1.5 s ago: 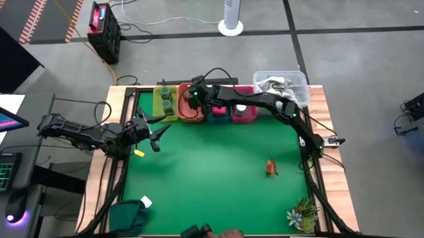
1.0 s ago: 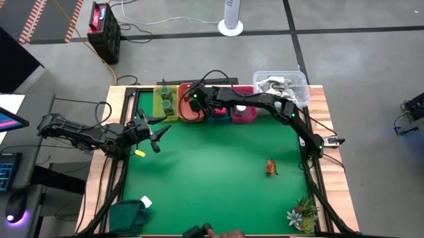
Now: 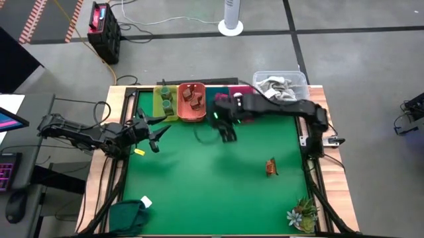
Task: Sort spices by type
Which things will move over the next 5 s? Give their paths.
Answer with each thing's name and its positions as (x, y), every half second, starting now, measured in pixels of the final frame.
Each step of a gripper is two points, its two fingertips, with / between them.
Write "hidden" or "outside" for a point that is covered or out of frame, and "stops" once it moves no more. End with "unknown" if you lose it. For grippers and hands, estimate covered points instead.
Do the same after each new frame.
brown spice packet: (271, 167) hidden hidden hidden hidden hidden (224, 143) (210, 129) (195, 115) stops
robot's right gripper: (219, 128)/(218, 115) (253, 164)/(253, 150) (273, 162)/(280, 151) (272, 167)/(281, 157) (272, 169)/(277, 161) (257, 160)/(257, 160) (229, 137)/(229, 137) (200, 118)/(200, 118) (194, 104)/(194, 104) (195, 106)/(195, 105) (195, 110)/(195, 108)

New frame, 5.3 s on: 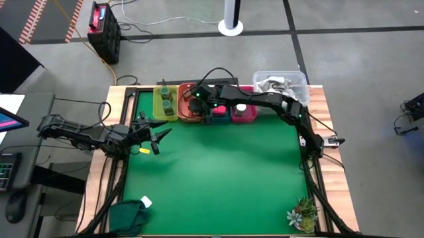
robot's left gripper: (169, 122)/(171, 128) (168, 123)/(170, 130) (171, 139)/(171, 148) (166, 131)/(167, 139) (167, 135)/(168, 142) (166, 147)/(166, 154) (165, 164)/(163, 171) stops
robot's right gripper: (195, 112)/(194, 105) (208, 109)/(208, 101) (228, 126)/(230, 117) (253, 134)/(254, 125) (261, 142)/(260, 134) (262, 144)/(262, 135) (263, 139)/(263, 131) (261, 143)/(261, 136) stops

